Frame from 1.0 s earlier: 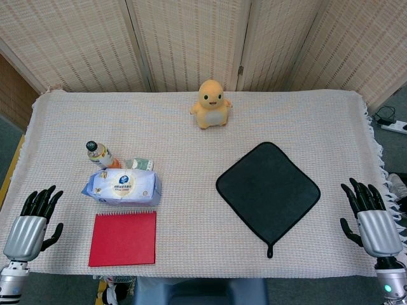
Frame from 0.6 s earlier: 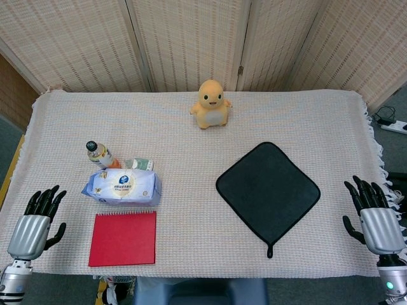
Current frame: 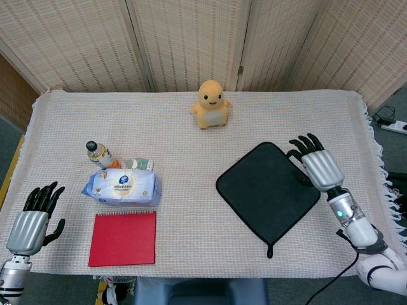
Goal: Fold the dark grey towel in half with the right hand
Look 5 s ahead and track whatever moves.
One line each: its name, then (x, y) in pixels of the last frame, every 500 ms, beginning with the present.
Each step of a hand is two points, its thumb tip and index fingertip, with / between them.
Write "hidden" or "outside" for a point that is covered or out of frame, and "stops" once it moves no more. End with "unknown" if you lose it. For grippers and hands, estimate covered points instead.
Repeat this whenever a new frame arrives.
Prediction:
dark grey and yellow towel: (268, 193) (268, 193) (268, 193) (268, 193) (268, 193) (268, 193) (268, 192) (274, 196) (279, 203) stops
left robot hand: (63, 220)/(64, 187) (57, 219)/(55, 186) (55, 218)/(53, 185) (54, 218)/(52, 185) (53, 218)/(50, 185) (52, 218)/(50, 185) (53, 218)/(51, 185) (58, 220)/(57, 187) (61, 222)/(60, 189) stops
right robot hand: (287, 156)/(289, 141) (250, 150)/(250, 135) (230, 159)/(228, 145) (227, 162)/(226, 147) (228, 160)/(227, 146) (229, 159)/(228, 146) (231, 159)/(229, 148) (254, 176)/(251, 165) (276, 209)/(272, 197) (284, 220)/(279, 208) (293, 232)/(281, 215)

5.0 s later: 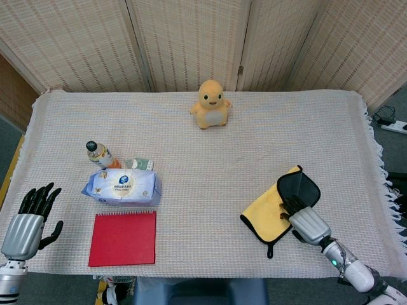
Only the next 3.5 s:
right robot hand: (293, 232)/(281, 215) (298, 209)/(282, 185) (282, 172)/(282, 159) (287, 176)/(286, 164) (317, 202)/(309, 184) (339, 210)/(331, 191) (325, 211)/(317, 193) (316, 211)/(308, 194)

